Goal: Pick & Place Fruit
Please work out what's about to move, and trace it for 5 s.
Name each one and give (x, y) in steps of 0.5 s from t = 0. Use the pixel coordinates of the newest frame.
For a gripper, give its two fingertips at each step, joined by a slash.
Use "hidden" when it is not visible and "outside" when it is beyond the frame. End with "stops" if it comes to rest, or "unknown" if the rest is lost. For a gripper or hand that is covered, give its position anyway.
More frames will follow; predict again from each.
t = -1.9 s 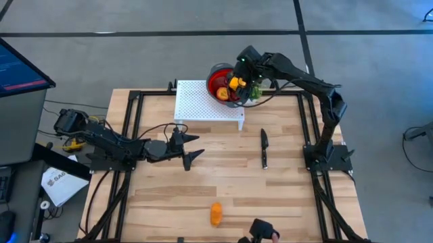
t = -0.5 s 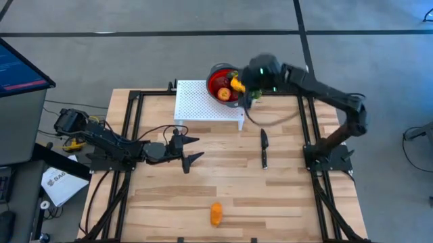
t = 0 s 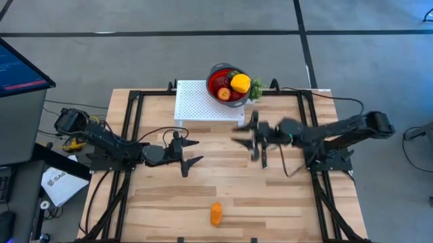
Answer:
oblong orange fruit: (216, 214) (216, 214) (216, 214) (216, 214) (215, 217) (213, 208) (210, 197) (207, 159) (204, 110) (206, 77) (211, 74)
robot's left gripper: (200, 143)/(204, 156) (201, 159)/(201, 174) (214, 196)/(206, 209) (222, 213)/(209, 224) (222, 213)/(209, 224) (222, 213)/(212, 225) (219, 198)/(217, 207) (206, 158)/(207, 168) (203, 107)/(208, 115) (204, 70)/(211, 74) (209, 72)/(216, 76)
robot's right gripper: (231, 137)/(231, 129) (224, 169)/(223, 163) (231, 181)/(229, 172) (240, 199)/(238, 191) (232, 215)/(230, 208) (222, 223)/(221, 216) (229, 223)/(229, 218) (223, 197)/(224, 192) (215, 172)/(217, 168) (212, 154)/(215, 151) (212, 147)/(215, 144)

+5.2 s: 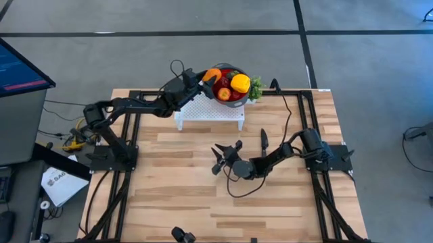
oblong orange fruit: (212, 76) (214, 79) (216, 81) stops
black knife: (264, 148) (264, 148) (264, 148) (264, 148) (264, 148) (264, 148) (264, 148) (264, 148) (262, 148) (256, 151) (233, 168)
robot's left gripper: (208, 71)/(216, 76) (213, 75)/(220, 80) (215, 77)/(222, 84) (214, 76)/(223, 85) (209, 78)/(216, 92) (199, 136)/(196, 149) (191, 157)/(191, 168) (199, 159)/(199, 169) stops
robot's right gripper: (212, 148)/(215, 145) (212, 148)/(215, 144) (212, 148)/(215, 145) (212, 151)/(215, 148) (212, 151)/(215, 148) (211, 152)/(214, 148) (222, 158)/(224, 153) (260, 161)/(267, 155) (261, 163)/(269, 159) (263, 163)/(266, 161) (248, 180)/(250, 177)

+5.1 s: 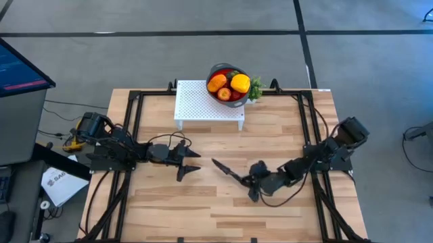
black knife: (229, 171) (215, 149) (206, 146) (207, 144) (206, 140) (204, 138) (200, 123) (194, 100) (192, 93) stops
robot's left gripper: (201, 157)/(201, 168) (210, 150)/(210, 162) (214, 143)/(215, 156) (213, 139)/(214, 152) (213, 143)/(213, 147) (214, 142)/(215, 146) (194, 127)/(196, 131) (189, 109)/(192, 111) (189, 98)/(192, 98) stops
robot's right gripper: (241, 182)/(243, 178) (222, 162)/(222, 158) (212, 157)/(212, 153) (212, 156)/(212, 151) (210, 150)/(210, 146) (209, 151)/(210, 141) (230, 141)/(234, 132) (245, 149)/(248, 143) (240, 155)/(242, 151) stops

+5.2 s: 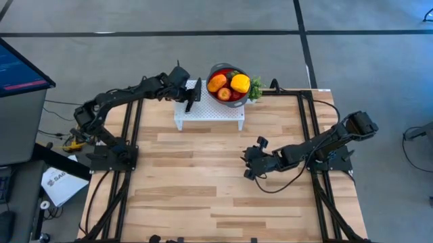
robot's left gripper: (190, 98)/(195, 98) (190, 93)/(194, 95) (181, 115)/(181, 117) (178, 136)/(178, 136) (179, 131)/(179, 131) (179, 128)/(179, 128) (179, 128)/(179, 128) (181, 128)/(181, 128) (177, 135)/(177, 135) (171, 137)/(171, 137) (173, 142)/(173, 142)
robot's right gripper: (241, 157)/(243, 152) (241, 156)/(243, 152) (231, 161)/(232, 156) (247, 144)/(248, 139) (257, 133)/(258, 129) (268, 143)/(268, 138) (275, 154)/(273, 150) (274, 156)/(274, 155) stops

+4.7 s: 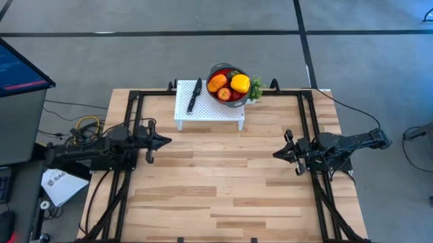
robot's left gripper: (172, 140)/(172, 140) (174, 142)/(174, 142) (169, 151)/(169, 151) (170, 143)/(170, 143) stops

